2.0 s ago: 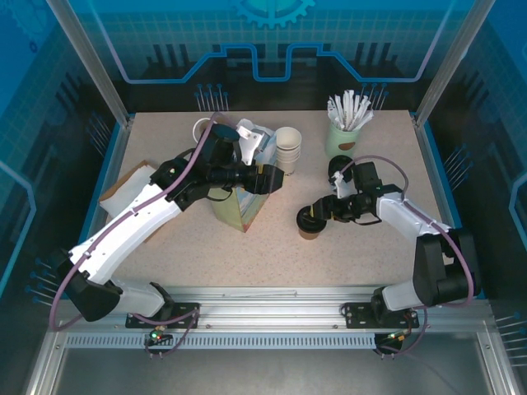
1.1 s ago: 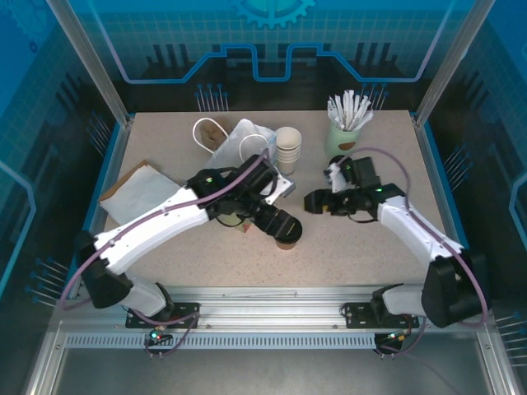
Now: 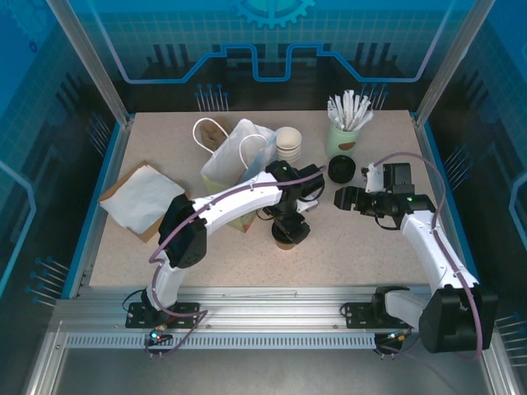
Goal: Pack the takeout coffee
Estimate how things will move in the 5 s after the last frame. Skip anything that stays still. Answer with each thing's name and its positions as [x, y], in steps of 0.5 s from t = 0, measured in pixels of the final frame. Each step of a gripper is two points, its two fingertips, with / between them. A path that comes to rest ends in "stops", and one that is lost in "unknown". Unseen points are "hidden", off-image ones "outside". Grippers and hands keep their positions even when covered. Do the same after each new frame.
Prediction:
brown coffee cup with black lid: [286, 235] [286, 235] [286, 235] [286, 235] [286, 235] [272, 191] [258, 146] [228, 113] [221, 142] [225, 159] [226, 168]
robot's left gripper: [277, 220]/[295, 239] [280, 222]/[296, 241] [279, 222]/[295, 240] [280, 222]/[295, 239] [281, 223]/[294, 239] [280, 218]/[292, 234] [263, 148]/[281, 165] [206, 112]/[228, 120] [204, 136]/[225, 143] [211, 150]/[230, 156] [213, 158]/[233, 164]
robot's right gripper: [336, 198]/[355, 202] [336, 199]/[355, 203] [335, 200]/[353, 204] [334, 201]/[352, 205] [334, 201]/[352, 205] [334, 198]/[353, 202] [331, 180]/[351, 182] [322, 184]/[342, 184] [318, 184]/[338, 184] stops

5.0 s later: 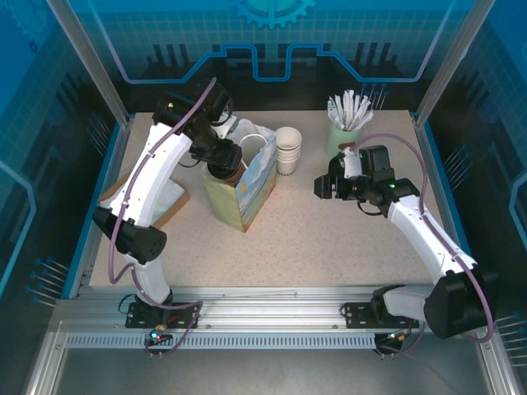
robot's left gripper: [213, 159]/[233, 164] [217, 165]/[236, 170] [219, 167]/[237, 172] [218, 169]/[236, 174] [218, 167]/[236, 172] [219, 168]/[237, 172] [220, 169]/[237, 174] [220, 168]/[237, 172] [218, 165]/[236, 169] [221, 164]/[239, 168] [223, 167]/[240, 171]
robot's right gripper: [316, 186]/[335, 186] [316, 188]/[335, 188] [316, 190]/[335, 190] [315, 191]/[335, 191] [314, 191]/[334, 191] [273, 161]/[289, 153] [245, 141]/[256, 132] [258, 133]/[263, 130] [267, 133]/[270, 132] [267, 139]/[268, 138] [266, 140]/[268, 139]

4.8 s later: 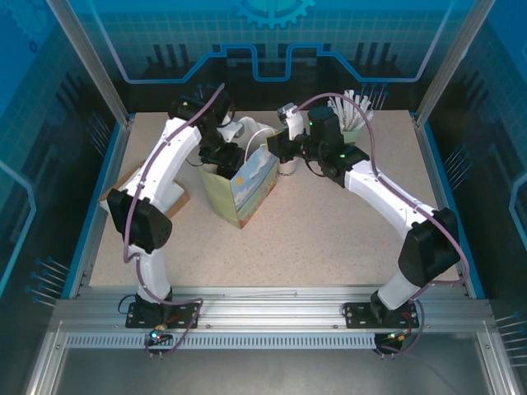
robot's left gripper: [223, 165]/[240, 169] [225, 167]/[241, 173] [223, 171]/[239, 177] [222, 172]/[239, 178] [222, 173]/[238, 179] [222, 173]/[238, 180] [221, 173]/[237, 180] [220, 173]/[236, 180] [218, 175]/[234, 182] stops
robot's right gripper: [266, 140]/[268, 139] [265, 140]/[268, 139] [265, 142]/[268, 140] [264, 144]/[271, 140] [265, 147]/[278, 138] [273, 151]/[289, 140] [273, 158]/[291, 147] [275, 161]/[293, 148] stops

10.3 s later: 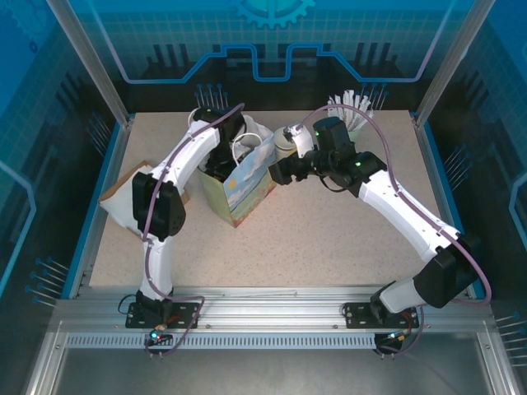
robot's left gripper: [223, 183]/[238, 189] [224, 184]/[239, 190] [225, 185]/[240, 191] [226, 187]/[242, 192] [226, 186]/[241, 192] [225, 185]/[242, 191] [222, 181]/[241, 189] [219, 177]/[241, 186] [218, 174]/[241, 183] [217, 171]/[241, 180] [216, 167]/[241, 176]

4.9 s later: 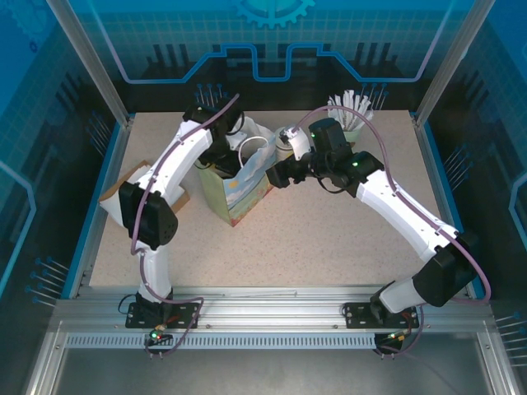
robot's left gripper: [216, 168]/[241, 178] [217, 162]/[241, 171] [217, 152]/[241, 161] [217, 135]/[241, 144] [213, 112]/[237, 119] [200, 116]/[221, 120] [258, 172]/[273, 182] [294, 193]/[308, 202] [300, 194]/[314, 203] stops
robot's right gripper: [268, 172]/[287, 158] [267, 173]/[286, 159] [267, 173]/[286, 159] [267, 173]/[286, 159] [267, 173]/[286, 159] [283, 162]/[305, 148] [337, 131]/[362, 129] [357, 116]/[371, 116] [371, 116]/[380, 117] [367, 116]/[370, 117] [365, 117]/[366, 117]

